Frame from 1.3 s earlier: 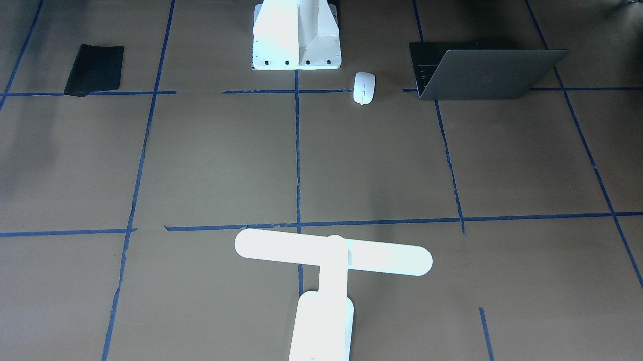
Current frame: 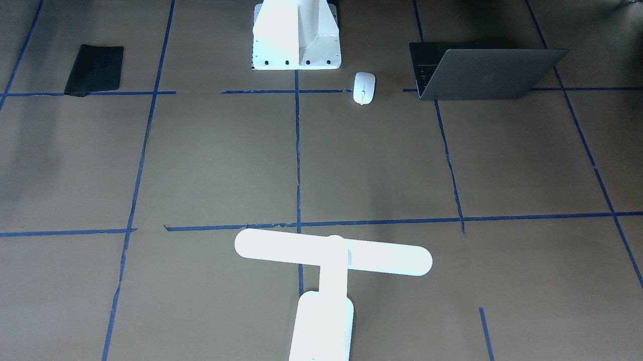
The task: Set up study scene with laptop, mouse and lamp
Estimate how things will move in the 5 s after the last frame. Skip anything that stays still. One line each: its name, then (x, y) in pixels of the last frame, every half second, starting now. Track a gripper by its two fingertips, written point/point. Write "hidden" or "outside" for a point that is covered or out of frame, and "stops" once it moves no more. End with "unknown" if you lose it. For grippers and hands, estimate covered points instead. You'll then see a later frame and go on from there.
grey laptop: (480, 71) (480, 71) (480, 71) (480, 71) (480, 71) (480, 71) (480, 71) (481, 75) (484, 88) (486, 100) (473, 134)
robot's left gripper: outside outside/(627, 113) (590, 117)/(556, 90) (542, 90)/(519, 58) (519, 75)/(504, 43) (509, 68)/(497, 36) (503, 70)/(494, 41) (497, 64)/(495, 57) (501, 66)/(500, 64) (509, 81)/(509, 79) (499, 127)/(498, 125)

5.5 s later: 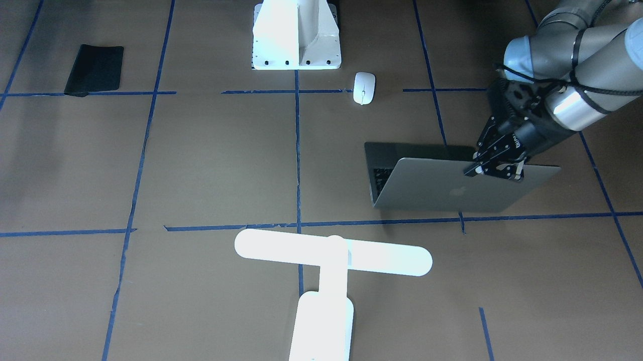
grey laptop: (452, 179) (402, 200) (382, 208) (377, 209) stops
robot's left gripper: (466, 173)/(465, 171) (400, 202)/(400, 200) (379, 220)/(378, 217) (381, 229)/(377, 213) (421, 226)/(410, 195) (491, 181)/(472, 153) (566, 149)/(532, 125) (610, 123)/(571, 112) (615, 124)/(577, 115) (616, 131)/(580, 125) (615, 131)/(579, 125)
robot's right gripper: outside outside outside outside outside outside outside (11, 98)/outside (45, 82)/(9, 91) (55, 82)/(22, 89) (66, 82)/(34, 87)

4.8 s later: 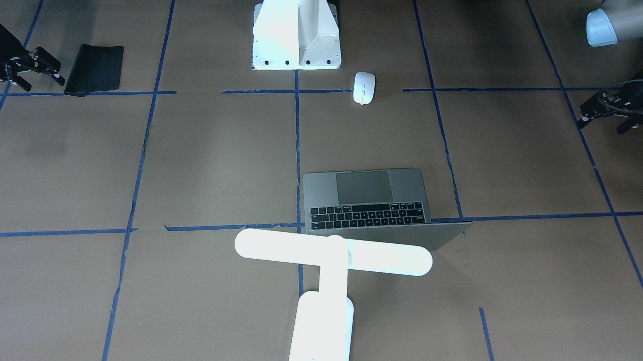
black mouse pad: (95, 69) (95, 69) (95, 69) (95, 69) (101, 71) (107, 72) (127, 85) (175, 122) (222, 158) (242, 184) (248, 203)
robot's left gripper: (615, 131)/(580, 125) (615, 131)/(579, 125) (611, 129)/(576, 123) (609, 128)/(575, 121) (609, 128)/(574, 121) (609, 128)/(574, 121) (608, 127)/(574, 120) (607, 128)/(573, 120) (607, 128)/(573, 121) (606, 128)/(572, 121) (601, 127)/(568, 119)
robot's right gripper: (61, 83)/(30, 89) (70, 77)/(38, 81) (77, 75)/(47, 80) (78, 78)/(59, 82) (77, 80)/(67, 82) (79, 78)/(78, 78) (103, 87)/(102, 87) (138, 120)/(137, 120) (193, 157)/(192, 157) (234, 199)/(233, 199) (239, 223)/(238, 223)

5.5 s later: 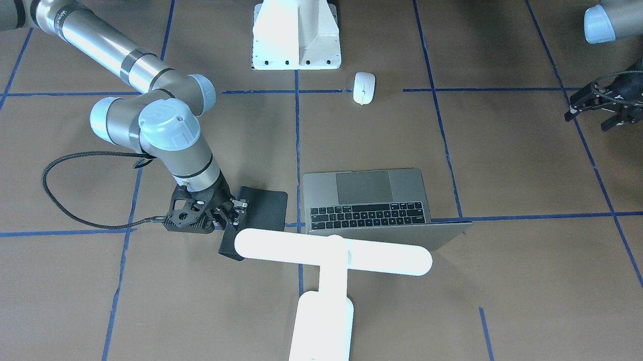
robot's left gripper: (600, 127)/(566, 118) (590, 126)/(555, 113) (534, 116)/(499, 107) (470, 108)/(436, 98) (422, 99)/(390, 87) (395, 85)/(366, 74) (384, 78)/(354, 71) (378, 77)/(349, 73) (376, 80)/(347, 75) (374, 83)/(349, 78) (373, 88)/(353, 84)
robot's right gripper: (234, 227)/(225, 226) (207, 220)/(172, 221) (119, 190)/(71, 199) outside outside outside outside stops

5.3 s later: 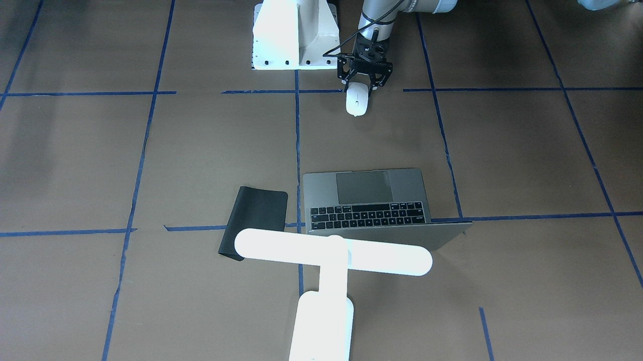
white computer mouse: (357, 98) (324, 130) (292, 162) (260, 193) (240, 214) stops
robot's left gripper: (366, 95)/(346, 91) (339, 121)/(318, 118) (299, 159)/(275, 157) (264, 193)/(239, 192) (253, 205)/(226, 204) (259, 204)/(221, 202) (299, 180)/(262, 176) (377, 135)/(340, 128) (499, 128)/(460, 116) outside/(604, 105) outside

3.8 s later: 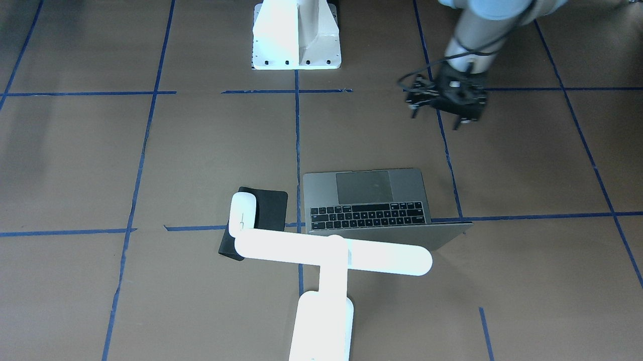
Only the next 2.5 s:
robot's left gripper: (452, 127)/(415, 116) (603, 122)/(560, 110) outside outside stops

